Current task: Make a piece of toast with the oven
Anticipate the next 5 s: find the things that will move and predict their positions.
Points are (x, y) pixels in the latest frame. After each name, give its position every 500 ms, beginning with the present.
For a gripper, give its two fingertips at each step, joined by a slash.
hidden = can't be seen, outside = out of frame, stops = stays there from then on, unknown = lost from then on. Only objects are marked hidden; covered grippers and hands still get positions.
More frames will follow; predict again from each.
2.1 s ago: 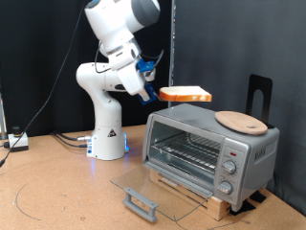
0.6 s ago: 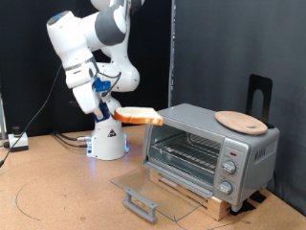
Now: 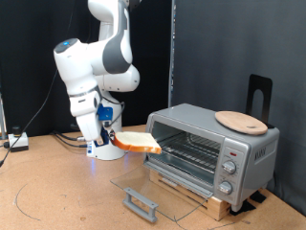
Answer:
slice of bread: (137, 142) (158, 150) (179, 149) (185, 149) (184, 148) (186, 147) (189, 146) (190, 148) stops
black spatula with blue grip block: (106, 137) (128, 147) (153, 146) (155, 145) (140, 140) (140, 139) (140, 139) (140, 139) (120, 137) (121, 130) (131, 114)
gripper: (101, 142)/(102, 136) (125, 150)/(123, 144) (149, 150)/(146, 145) (154, 149)/(149, 145) (139, 144)/(134, 141) (132, 142)/(128, 139) (140, 142)/(136, 139) (141, 143)/(137, 139) (118, 142)/(116, 137) (116, 137)/(115, 132) (131, 115)/(129, 112)

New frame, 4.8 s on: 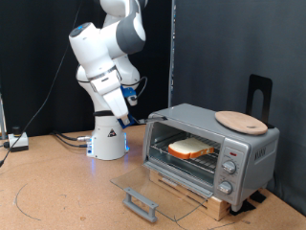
black spatula with blue grip block: (128, 119) (136, 105) (157, 98) (166, 100) (175, 102) (184, 103) (184, 104) stops
gripper: (126, 123)/(124, 119) (135, 109)/(132, 106) (157, 101)/(152, 97) (176, 94)/(169, 91) (185, 94)/(178, 91) (186, 106)/(180, 103) (193, 107)/(182, 101) (195, 89)/(181, 85) (187, 88)/(173, 83) (168, 89)/(157, 85) (144, 93)/(137, 89)

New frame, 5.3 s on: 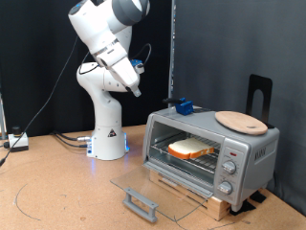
gripper: (137, 95)/(131, 91) (151, 96)/(154, 84) (150, 97)/(158, 79) (130, 107)/(146, 87) (120, 111)/(136, 90) (102, 126)/(119, 104) (98, 137)/(115, 116) (87, 156)/(107, 136) (86, 168)/(104, 146) (86, 176)/(103, 152) (88, 191)/(103, 168)

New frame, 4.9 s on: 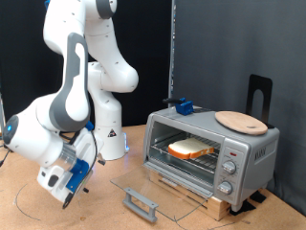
glass oven door with gray handle: (159, 193) (159, 193) (159, 193) (160, 188) (162, 178) (164, 172) (166, 168) (171, 162) (176, 156) (179, 152) (182, 151)
gripper: (87, 188)/(102, 164) (98, 197)/(111, 174) (115, 190)/(126, 167) (120, 179)/(129, 156) (132, 167)/(138, 142) (135, 158)/(141, 134) (136, 155)/(143, 131) (137, 150)/(147, 127) (141, 134)/(150, 111) (148, 117)/(155, 95) (147, 117)/(156, 95)

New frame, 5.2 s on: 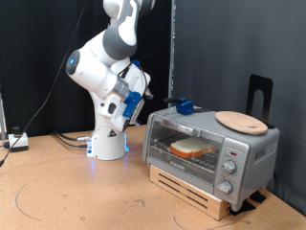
gripper: (140, 121)/(151, 100) (131, 127)/(142, 105) (141, 129)/(152, 106) (145, 140)/(158, 117) (152, 144)/(163, 118) (163, 145)/(171, 118) (173, 159)/(182, 131) (180, 167)/(188, 138) (184, 188)/(193, 159) (183, 210)/(193, 181) (189, 207)/(196, 180)

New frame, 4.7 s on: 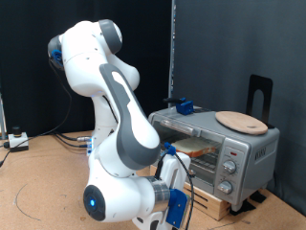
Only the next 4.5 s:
gripper: (183, 206)/(192, 178) (195, 207)/(201, 180) (213, 200)/(217, 174) (220, 194)/(224, 173) (220, 191)/(221, 183) (220, 189)/(221, 186) (221, 190)/(220, 187) (221, 191)/(220, 187) stops

